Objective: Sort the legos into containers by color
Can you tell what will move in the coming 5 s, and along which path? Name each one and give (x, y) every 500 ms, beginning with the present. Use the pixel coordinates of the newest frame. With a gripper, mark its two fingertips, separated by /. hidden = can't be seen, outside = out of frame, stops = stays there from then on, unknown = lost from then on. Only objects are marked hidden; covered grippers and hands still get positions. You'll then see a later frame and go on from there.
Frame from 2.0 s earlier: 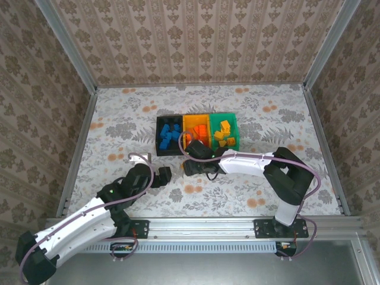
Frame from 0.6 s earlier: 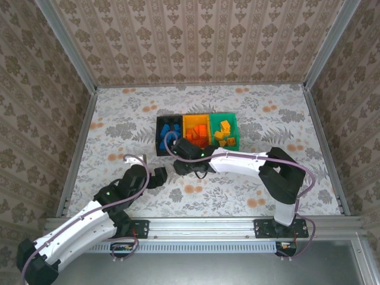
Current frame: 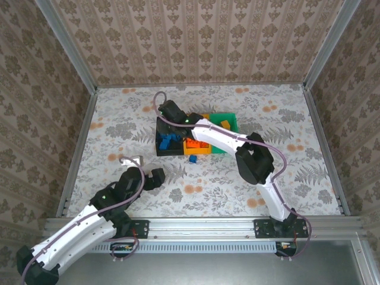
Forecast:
small blue lego brick: (193, 159) (193, 159) hidden hidden hidden hidden hidden hidden hidden hidden (175, 145)
robot's left gripper: (141, 174)/(160, 170) (139, 175)/(159, 172) (139, 175)/(158, 171) (138, 175)/(158, 171) (138, 175)/(158, 171) (138, 176)/(158, 172) (138, 176)/(157, 172) (137, 177)/(156, 172) (136, 177)/(155, 172) (133, 175)/(153, 170) (130, 175)/(150, 169)
robot's right gripper: (161, 126)/(168, 124) (162, 127)/(176, 124) (188, 158)/(202, 155) (188, 161)/(203, 158) (188, 158)/(202, 157) (192, 156)/(199, 156) (183, 154)/(189, 153) (166, 134)/(173, 133) (166, 134)/(179, 132) (160, 129)/(171, 129) (161, 132)/(170, 132)

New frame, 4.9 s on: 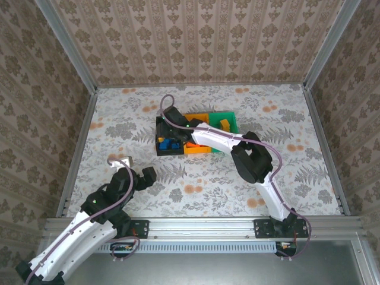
yellow lego brick: (162, 135) (162, 135) hidden hidden hidden hidden (181, 128) (221, 130) (219, 136) stops
robot's left gripper: (131, 175)/(150, 169) (130, 175)/(150, 169) (130, 175)/(149, 169) (130, 175)/(149, 169) (129, 175)/(149, 169) (129, 175)/(149, 169) (130, 174)/(150, 168) (132, 173)/(151, 167) (129, 167)/(149, 161) (103, 144)/(124, 135) (102, 138)/(123, 133)
robot's right gripper: (160, 131)/(170, 131) (161, 133)/(169, 134) (164, 133)/(172, 134) (163, 132)/(172, 133) (166, 135)/(171, 135) (166, 134)/(171, 134) (184, 132)/(189, 132) (219, 131)/(226, 132) (221, 123)/(237, 127) (240, 130)/(260, 137) (254, 132)/(274, 142)

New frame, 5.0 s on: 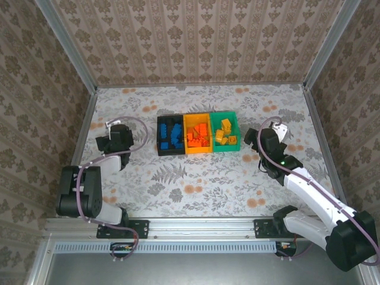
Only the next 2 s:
robot's left gripper: (102, 138)/(123, 133) (109, 142)/(130, 139) (110, 138)/(130, 136) stops
robot's right gripper: (253, 132)/(274, 141) (259, 134)/(280, 143) (262, 135)/(284, 139) (258, 132)/(279, 134) (258, 132)/(278, 134)

